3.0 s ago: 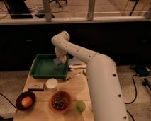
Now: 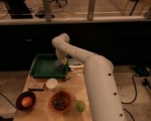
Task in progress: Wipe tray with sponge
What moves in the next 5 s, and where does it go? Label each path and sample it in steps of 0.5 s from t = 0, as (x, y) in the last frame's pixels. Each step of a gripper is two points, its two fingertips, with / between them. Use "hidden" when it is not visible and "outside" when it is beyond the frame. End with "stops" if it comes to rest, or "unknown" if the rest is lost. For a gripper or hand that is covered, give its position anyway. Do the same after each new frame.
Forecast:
blue sponge: (59, 63) (58, 66) (57, 68) (57, 69) (57, 69) (55, 68) (54, 70) (56, 70) (56, 69) (55, 71) (56, 71)
robot's right gripper: (61, 62)/(60, 61) (60, 64)/(59, 63) (58, 67)/(57, 66) (59, 70)/(58, 69) (59, 69)/(58, 68) (56, 67)/(55, 66) (55, 70)/(53, 69) (60, 68)/(59, 67) (56, 67)/(55, 66) (54, 70)/(53, 70) (59, 69)/(58, 69)

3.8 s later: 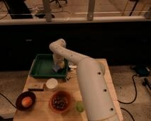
blue sponge: (57, 68) (55, 70) (54, 72) (57, 68) (51, 69) (53, 68) (54, 67) (55, 67) (54, 67) stops
robot's right gripper: (58, 67)/(57, 66) (54, 68)/(53, 68) (57, 71)/(56, 70) (59, 67)/(58, 66) (53, 68)/(51, 67) (57, 69)/(56, 68) (59, 66)/(58, 65) (55, 67)/(54, 66) stops

